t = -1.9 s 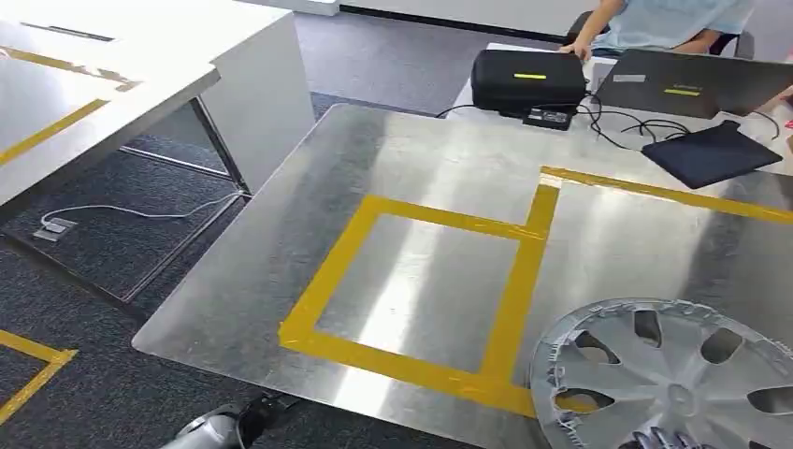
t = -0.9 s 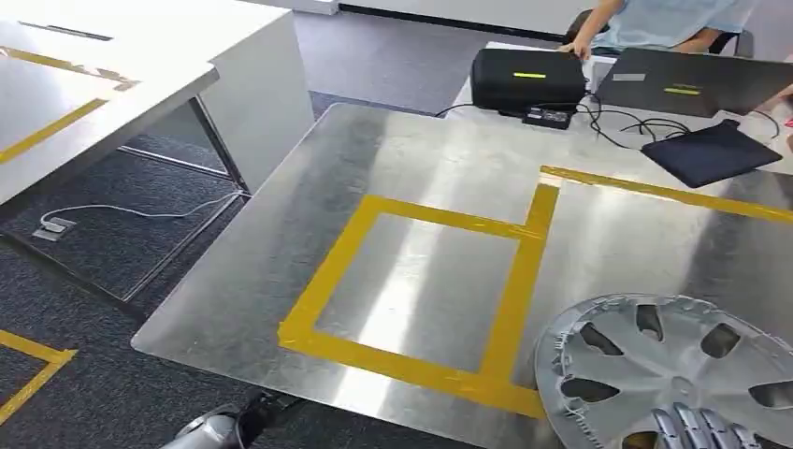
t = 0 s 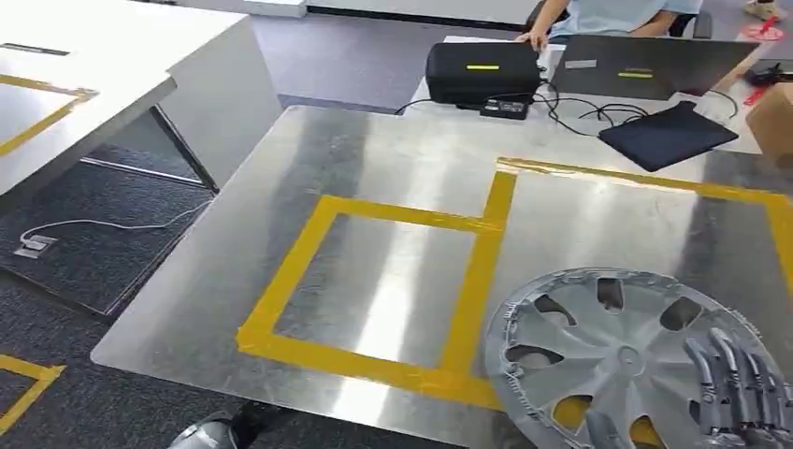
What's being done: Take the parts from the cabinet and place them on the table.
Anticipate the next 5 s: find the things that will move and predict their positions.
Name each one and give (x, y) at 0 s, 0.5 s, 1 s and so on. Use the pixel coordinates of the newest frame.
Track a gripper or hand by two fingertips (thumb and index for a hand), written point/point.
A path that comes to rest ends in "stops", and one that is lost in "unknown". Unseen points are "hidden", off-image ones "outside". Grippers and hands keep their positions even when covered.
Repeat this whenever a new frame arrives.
silver plastic hubcap: (631, 366) (653, 365) (638, 350) (643, 319) (616, 273) (615, 238) (594, 199) (590, 168) (586, 146) (637, 150) hidden
left gripper: (305, 376)/(315, 383) (299, 371)/(309, 378) (296, 371)/(307, 378) (294, 363)/(305, 371) (294, 361)/(305, 368) (284, 360)/(296, 367) (281, 364)/(293, 371) (275, 365)/(288, 372) (268, 364)/(281, 370) (259, 364)/(273, 369) (255, 364)/(270, 368)
right robot hand: (593, 414)/(690, 341) (584, 413)/(685, 339) (576, 416)/(694, 342) (553, 416)/(685, 341) (586, 434)/(694, 353) (687, 437)/(768, 387) outside outside outside outside outside
human hand: (515, 38)/(534, 50) (523, 42)/(541, 53) (513, 40)/(532, 51) (517, 37)/(535, 47) (513, 21)/(526, 31) (522, 13)/(533, 23) outside outside outside outside outside

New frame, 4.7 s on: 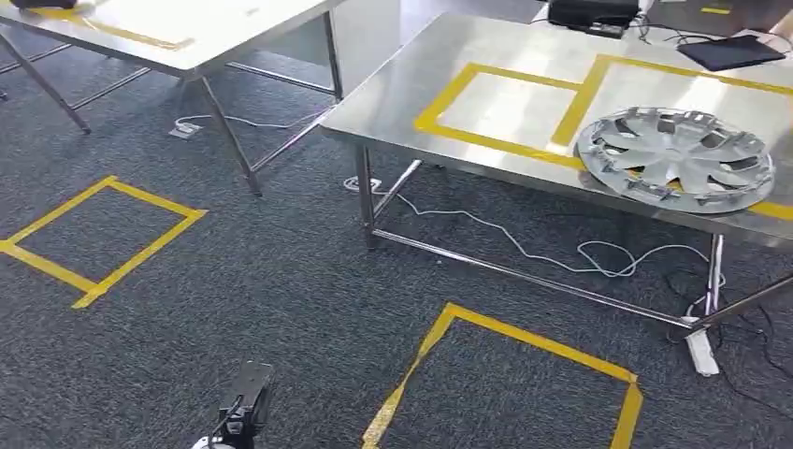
left gripper: (254, 365)/(269, 368) (255, 363)/(270, 367) (257, 362)/(272, 366) (257, 361)/(272, 365) (252, 361)/(268, 365) (207, 363)/(231, 361) (142, 368)/(176, 359) (130, 371)/(166, 364) (118, 374)/(156, 369) stops

